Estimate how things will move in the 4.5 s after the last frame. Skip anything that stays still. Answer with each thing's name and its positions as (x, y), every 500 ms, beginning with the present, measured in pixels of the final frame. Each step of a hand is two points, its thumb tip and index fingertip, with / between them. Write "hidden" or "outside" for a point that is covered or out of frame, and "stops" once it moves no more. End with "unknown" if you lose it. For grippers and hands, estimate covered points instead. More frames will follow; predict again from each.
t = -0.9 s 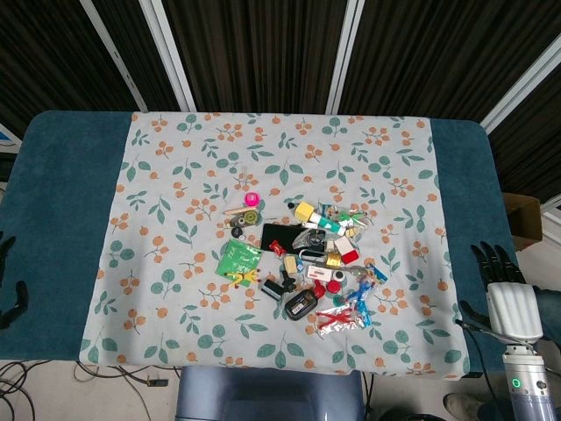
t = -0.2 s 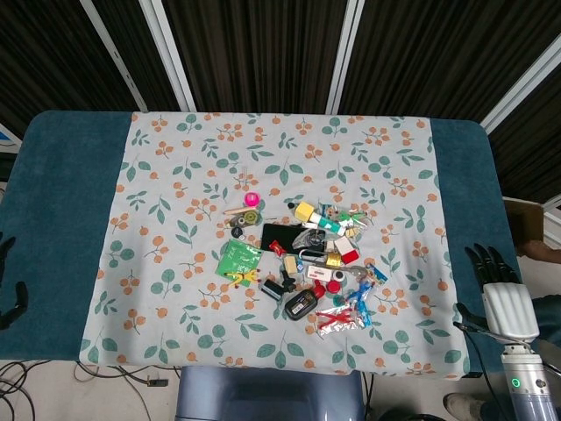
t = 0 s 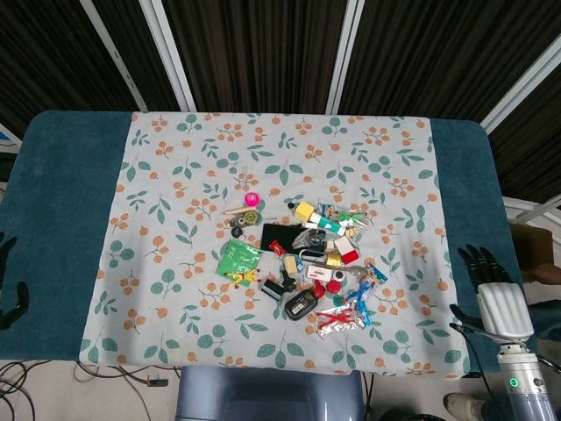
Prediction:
black bottle with red cap: (303, 302) (303, 302) (303, 302) (303, 302) (303, 302) (303, 303) (303, 303) (302, 306) (300, 301) (322, 261)
right robot hand: (451, 306)/(458, 249) (398, 302)/(386, 246) (347, 310)/(318, 263) (335, 319)/(312, 281) (326, 326)/(308, 286) (318, 321)/(295, 290) (309, 315)/(287, 289) (308, 318)/(290, 294) (304, 312)/(291, 289) (331, 273)/(307, 253)

